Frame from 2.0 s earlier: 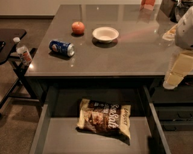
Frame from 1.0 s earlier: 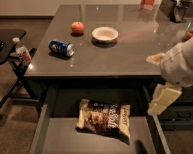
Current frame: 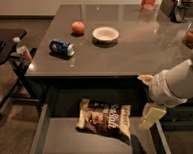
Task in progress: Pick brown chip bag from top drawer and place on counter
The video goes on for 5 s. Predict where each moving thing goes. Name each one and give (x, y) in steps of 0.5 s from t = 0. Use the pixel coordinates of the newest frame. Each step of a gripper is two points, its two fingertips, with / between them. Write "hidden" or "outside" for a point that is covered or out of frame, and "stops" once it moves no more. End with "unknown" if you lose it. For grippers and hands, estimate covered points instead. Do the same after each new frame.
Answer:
robot gripper: (138, 77)/(142, 128) (134, 89)/(134, 136) (130, 97)/(126, 140) (124, 103)/(120, 142) (122, 106)/(115, 144) (120, 105)/(113, 142) (119, 104)/(111, 140) (120, 106)/(112, 138) (117, 111)/(112, 131) (116, 113)/(112, 127) (117, 113)/(113, 123)

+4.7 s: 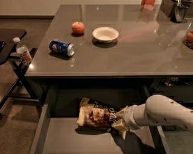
brown chip bag: (102, 116) (102, 116) (103, 116) (105, 104) (109, 91) (116, 68) (119, 58) (121, 53) (127, 45) (131, 40) (130, 44)
dark gray drawer with assorted snacks: (176, 113) (176, 113) (176, 113) (176, 113) (176, 113) (176, 113) (177, 119) (177, 122) (176, 115) (176, 110) (176, 110)
dark gray drawer with blue packets: (177, 126) (177, 126) (177, 126) (177, 126) (177, 126) (177, 126) (179, 133) (180, 139) (179, 136) (179, 133) (179, 133)
robot gripper: (116, 114)/(112, 125) (117, 112)/(114, 121) (118, 110)/(115, 117) (122, 98)/(120, 105) (128, 82)/(126, 91) (137, 56)/(134, 66) (140, 46)/(137, 56) (141, 42)/(138, 51) (144, 37)/(141, 43) (145, 35)/(142, 39) (144, 38)/(141, 42)

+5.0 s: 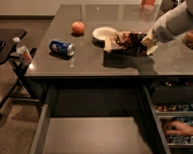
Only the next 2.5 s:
brown chip bag: (130, 44) (128, 47) (126, 49) (124, 51) (123, 54) (121, 56)
dark gray drawer with assorted snacks: (176, 110) (176, 111) (176, 112) stops
dark gray drawer with blue packets: (179, 133) (178, 131) (178, 129) (177, 127) stops
robot gripper: (144, 38)/(141, 42) (141, 42)/(138, 46) (138, 46)/(135, 51) (136, 48)/(134, 53) (139, 45)/(131, 61) (142, 42)/(128, 68)

